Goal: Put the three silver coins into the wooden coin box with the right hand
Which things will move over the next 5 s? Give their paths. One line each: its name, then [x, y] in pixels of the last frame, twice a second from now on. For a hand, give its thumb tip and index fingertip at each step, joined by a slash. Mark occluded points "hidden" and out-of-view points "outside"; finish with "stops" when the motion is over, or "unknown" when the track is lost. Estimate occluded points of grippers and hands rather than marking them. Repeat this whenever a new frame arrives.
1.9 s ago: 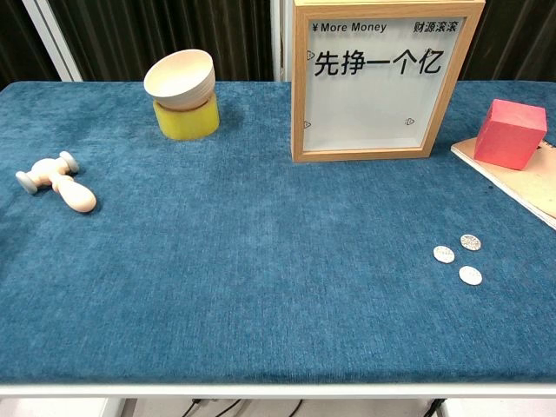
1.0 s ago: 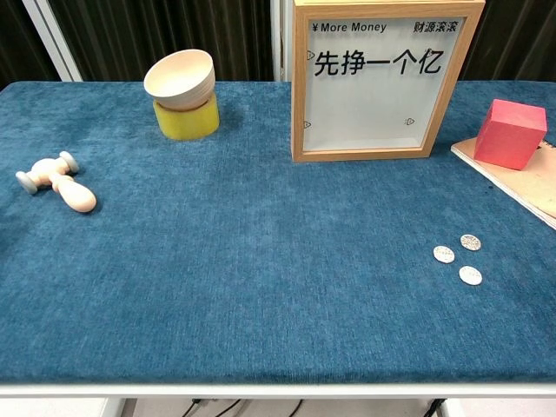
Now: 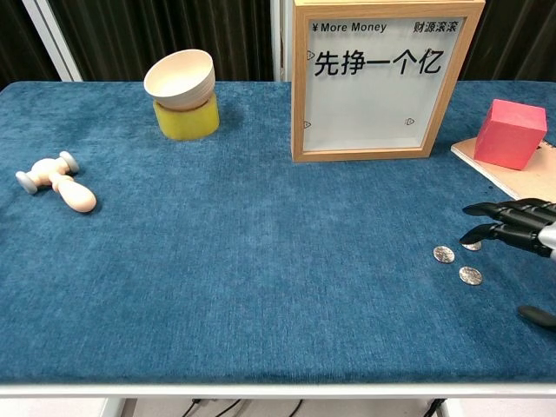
silver coin: [470, 275] [470, 275] [470, 275] [470, 275] [471, 275] [470, 274] [469, 274] [473, 274] [470, 273] [468, 271] [475, 257]
right robot hand: [520, 309]/[461, 242] [499, 307]/[459, 261] [492, 297]/[464, 264] [489, 294]/[464, 268] [487, 292]/[462, 270] [482, 287]/[461, 270] [474, 278]/[460, 270] [471, 278]/[466, 273] [469, 277]/[453, 258] [470, 275]/[464, 268] [476, 262]/[472, 255]

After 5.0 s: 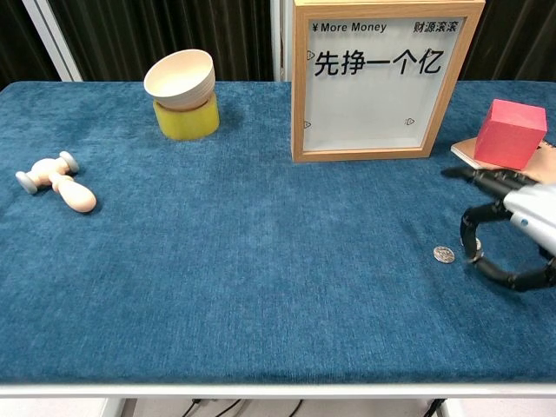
silver coin: [475, 257] hidden hidden hidden hidden hidden hidden [375, 108] [356, 141] stops
right robot hand: [476, 262]/[472, 255] outside outside outside outside outside outside outside outside [517, 186]/[469, 94] [476, 268]/[424, 205]

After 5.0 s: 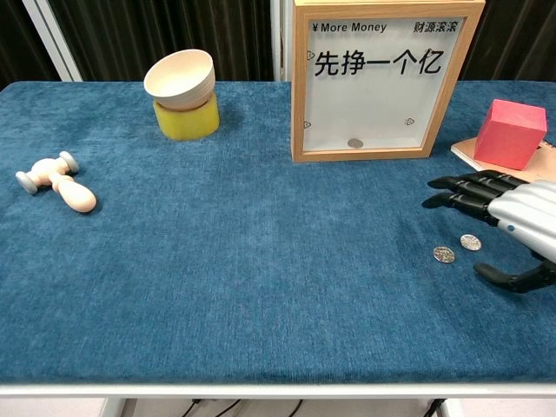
silver coin: [444, 255] [444, 255] [444, 255] [445, 253] [448, 251] [460, 257] [454, 254] [460, 254] [470, 189] hidden hidden
right robot hand: [476, 268]/[424, 205] [470, 263]/[439, 234] [467, 270]/[439, 245] [462, 271]/[436, 250] [460, 268]/[441, 253] [462, 263]/[454, 257] [461, 262]/[447, 252] [466, 258]/[456, 251] [475, 193]/[467, 185] outside outside

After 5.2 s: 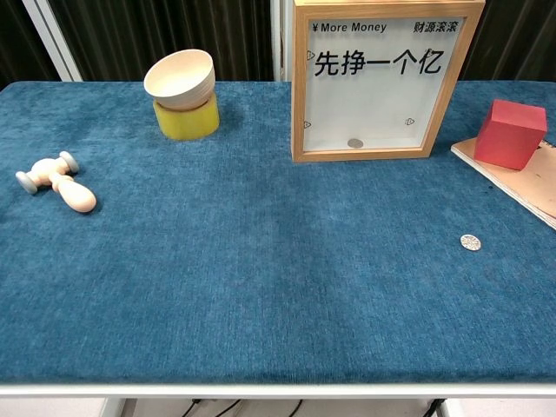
right robot hand: outside outside [417, 0]/[407, 0] [419, 1]/[407, 0] [420, 1]/[408, 0] outside outside [495, 248]/[451, 193] [493, 253]/[455, 211] [493, 259]/[465, 229] [490, 259]/[466, 235]

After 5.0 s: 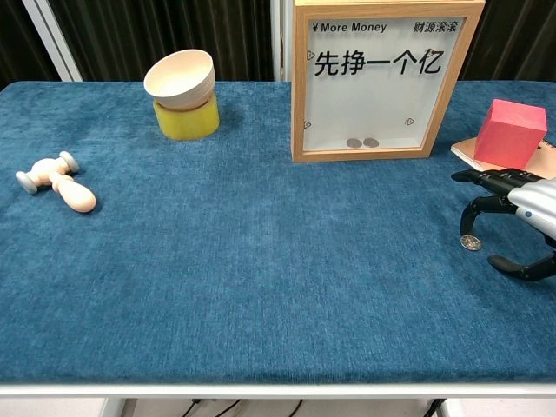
silver coin: [471, 242] [473, 243] [477, 245] [478, 245] [477, 241] [482, 204] hidden hidden hidden hidden hidden
right robot hand: [490, 259]/[466, 235] [487, 256]/[466, 240] [481, 253]/[468, 242] [478, 248]/[471, 241] [479, 244]/[474, 239] [484, 207]/[477, 200] outside outside outside outside [415, 3]/[404, 0]

